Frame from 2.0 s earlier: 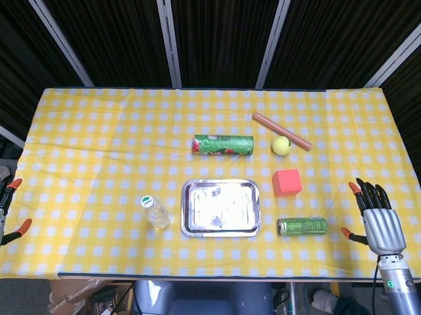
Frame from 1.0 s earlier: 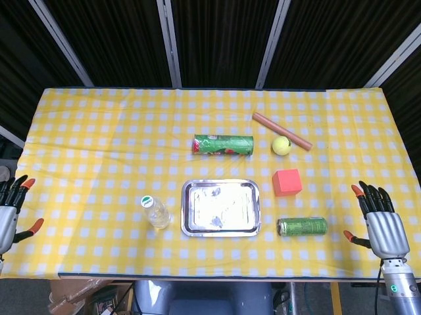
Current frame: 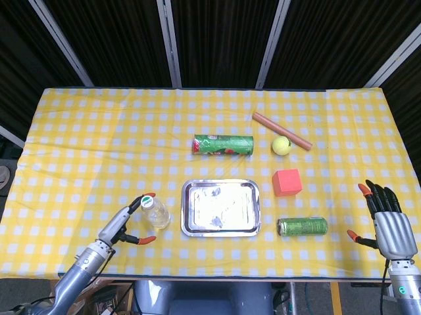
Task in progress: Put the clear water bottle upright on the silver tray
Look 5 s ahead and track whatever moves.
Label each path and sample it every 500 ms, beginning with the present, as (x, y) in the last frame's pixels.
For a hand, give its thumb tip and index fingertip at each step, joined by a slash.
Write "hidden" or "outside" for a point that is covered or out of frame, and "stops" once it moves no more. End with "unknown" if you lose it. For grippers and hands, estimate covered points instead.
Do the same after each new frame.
clear water bottle: (156, 213) (168, 216) (162, 212) (141, 195) (164, 189) (188, 192) (177, 197) (173, 197) (179, 189) (177, 185) (160, 188)
left robot hand: (156, 238)/(155, 194) (178, 230)/(176, 192) (171, 221)/(168, 198) (151, 206)/(154, 187) (174, 201)/(179, 182) (200, 209)/(206, 185) (188, 214)/(194, 191) (182, 212)/(188, 191) (189, 207)/(196, 183) (188, 203)/(194, 179) (171, 203)/(176, 182)

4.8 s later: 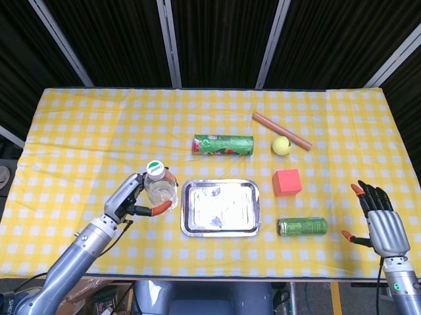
clear water bottle: (160, 187) (160, 189) (196, 199) (160, 190) (115, 185) (156, 193) (198, 196) (213, 199) (212, 205) (207, 207) (207, 207)
left robot hand: (171, 202)/(176, 182) (170, 203)/(175, 183) (205, 213)/(210, 193) (171, 203)/(174, 182) (127, 197)/(130, 177) (165, 205)/(169, 185) (207, 207)/(209, 188) (222, 209)/(221, 190) (221, 216)/(221, 191) (206, 224)/(209, 186) (170, 224)/(172, 183)

